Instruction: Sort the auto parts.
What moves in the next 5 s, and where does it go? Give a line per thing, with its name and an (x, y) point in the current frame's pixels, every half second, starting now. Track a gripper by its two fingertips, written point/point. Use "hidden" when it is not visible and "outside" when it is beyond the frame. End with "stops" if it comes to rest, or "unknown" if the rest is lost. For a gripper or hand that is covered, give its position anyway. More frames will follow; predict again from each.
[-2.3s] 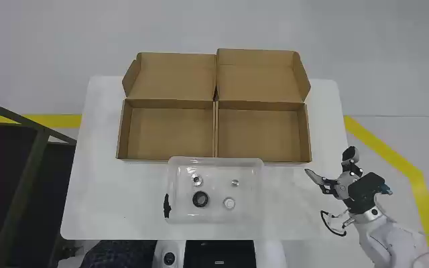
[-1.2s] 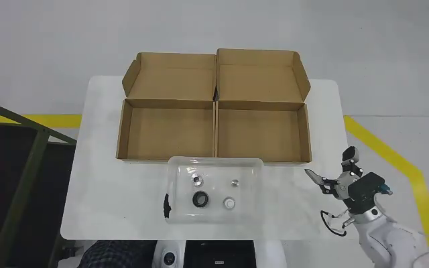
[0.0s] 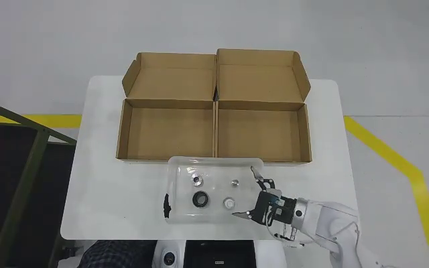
white plastic bottle: (229, 203) (229, 203) (229, 203) (229, 203) (229, 201) (231, 194) (242, 179) (259, 162) (276, 146) (271, 134) (252, 125)
robot's right gripper: (233, 215)/(249, 168) (226, 220)/(238, 173) (224, 217)/(235, 177) (225, 212)/(231, 184) (223, 205)/(226, 192) (223, 201)/(226, 187) (241, 184)/(246, 168) (269, 155)/(274, 140) (285, 143)/(290, 129) (263, 136)/(272, 124) (243, 122)/(253, 113)

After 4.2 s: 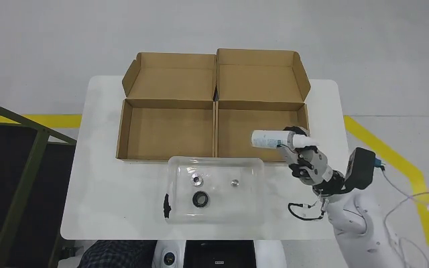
white plastic bottle: (283, 139) (263, 130) (244, 121) (238, 125) stops
robot's right gripper: (281, 143)/(287, 129) (254, 129)/(264, 118) (238, 121)/(247, 113) (232, 126)/(240, 118) (226, 132)/(245, 114) (221, 158)/(249, 121) (215, 200)/(234, 155) (222, 206)/(237, 164) (226, 199)/(239, 168) (231, 186)/(234, 179) (223, 188)/(226, 180)

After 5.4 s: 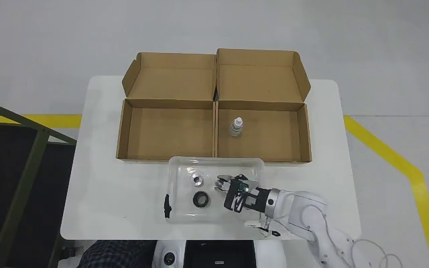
small yellowish part with metal cap: (219, 183) (229, 168) (243, 156) (257, 144) (262, 134) (257, 128) (256, 127) (256, 130) hidden hidden (257, 150)
robot's right gripper: (215, 186)/(218, 178) (230, 168)/(234, 159) (262, 146)/(266, 137) (273, 139)/(277, 131) (257, 135)/(263, 128) (251, 127)/(257, 121) (253, 125)/(258, 120) (249, 127)/(256, 121) (242, 140)/(271, 111) (230, 174)/(254, 130) (219, 199)/(234, 152)

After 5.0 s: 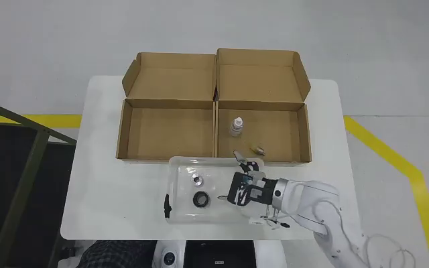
black cylindrical part: (201, 199) (201, 199) (201, 199) (201, 199) (199, 200) (198, 201) (199, 197) (202, 186) (209, 172) (214, 162) (216, 159)
robot's right gripper: (219, 199)/(234, 152) (210, 213)/(218, 167) (207, 218)/(210, 175) (203, 216)/(204, 181) (199, 215)/(200, 185) (196, 211)/(196, 189) (194, 210)/(195, 189) (196, 200)/(198, 177) (203, 180)/(208, 157) (209, 169)/(215, 147) (209, 169)/(215, 147)

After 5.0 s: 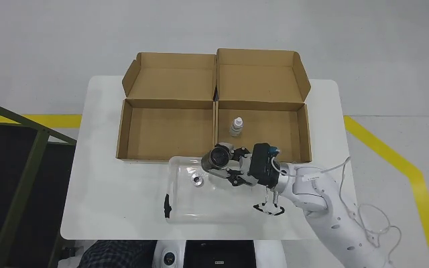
black cylindrical part: (216, 159) (211, 154) (205, 137) (202, 120) (198, 115) (194, 116) (192, 118) hidden (196, 123) stops
robot's right gripper: (209, 169)/(215, 147) (205, 167)/(212, 145) (197, 144)/(206, 125) (192, 127)/(204, 111) (190, 120)/(203, 107) (187, 121)/(199, 108) (186, 123)/(198, 110) (180, 130)/(200, 108) (168, 150)/(192, 111) (179, 183)/(192, 136) (189, 207)/(195, 158)

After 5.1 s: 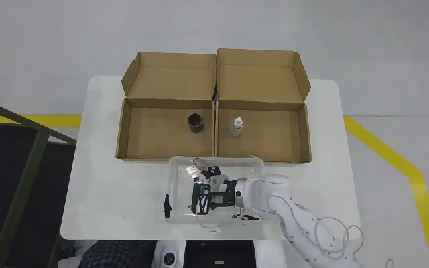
silver metal cylinder: (198, 180) (198, 180) (198, 180) hidden hidden hidden (186, 168) (205, 150) (221, 144) (213, 140) (199, 133)
robot's right gripper: (190, 208)/(195, 160) (192, 209)/(196, 164) (193, 200)/(197, 164) (191, 192)/(194, 168) (188, 189)/(190, 177) (181, 186)/(183, 173) (178, 176)/(181, 161) (199, 154)/(204, 139) (220, 148)/(225, 132) (209, 145)/(214, 130) (191, 134)/(198, 122)

